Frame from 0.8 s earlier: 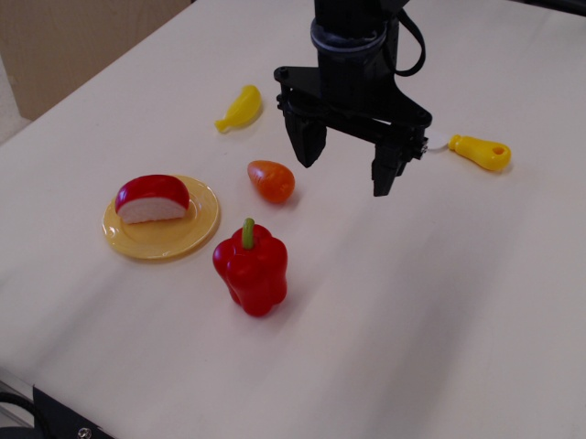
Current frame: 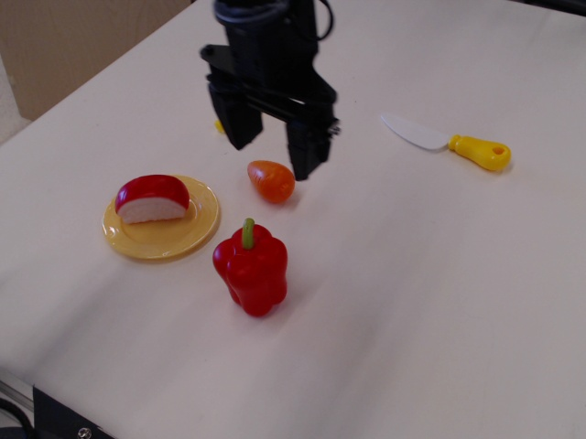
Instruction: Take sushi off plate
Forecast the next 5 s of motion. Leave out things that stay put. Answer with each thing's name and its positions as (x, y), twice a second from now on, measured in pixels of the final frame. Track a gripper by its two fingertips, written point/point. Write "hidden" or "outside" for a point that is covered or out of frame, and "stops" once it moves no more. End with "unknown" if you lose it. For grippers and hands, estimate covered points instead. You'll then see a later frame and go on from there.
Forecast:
red and white toy sushi: (152, 198) (152, 198) (152, 198) (152, 198) (153, 200) (142, 193) (206, 158) (293, 134) (369, 168) (384, 185) (384, 185)
black robot gripper: (239, 149)/(301, 179) (173, 141)/(207, 185) (137, 152)/(149, 197) (137, 178)/(148, 223) (138, 188)/(149, 223) (125, 183)/(140, 214) (185, 148)/(204, 179) (271, 123)/(293, 154) (346, 156)/(369, 186) (357, 164)/(382, 197) (337, 133)/(369, 173)

